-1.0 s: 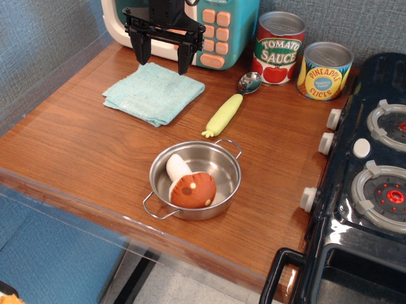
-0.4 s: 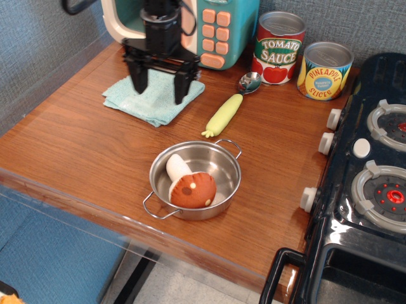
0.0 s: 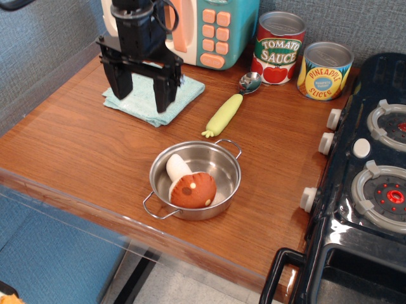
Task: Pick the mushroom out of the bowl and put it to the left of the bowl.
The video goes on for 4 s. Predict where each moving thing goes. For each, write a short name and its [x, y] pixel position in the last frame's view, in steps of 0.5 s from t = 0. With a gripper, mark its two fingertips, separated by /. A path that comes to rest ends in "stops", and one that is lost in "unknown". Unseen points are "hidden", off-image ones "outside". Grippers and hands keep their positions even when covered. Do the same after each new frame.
plush mushroom with brown cap: [190, 184] [190, 184] [189, 183] [186, 183] [181, 181] [158, 130] [104, 133] [78, 144] [72, 160]
steel bowl with two handles: [195, 180] [195, 180] [195, 180] [192, 179] [187, 177] [183, 174] stops
black robot gripper: [122, 99]/[162, 112] [153, 138]/[193, 162] [173, 163]/[208, 189] [171, 174]/[197, 194] [173, 177]/[187, 187] [150, 124]/[162, 133] [94, 127]/[107, 136] [60, 125]/[84, 136] [41, 118]/[82, 134]

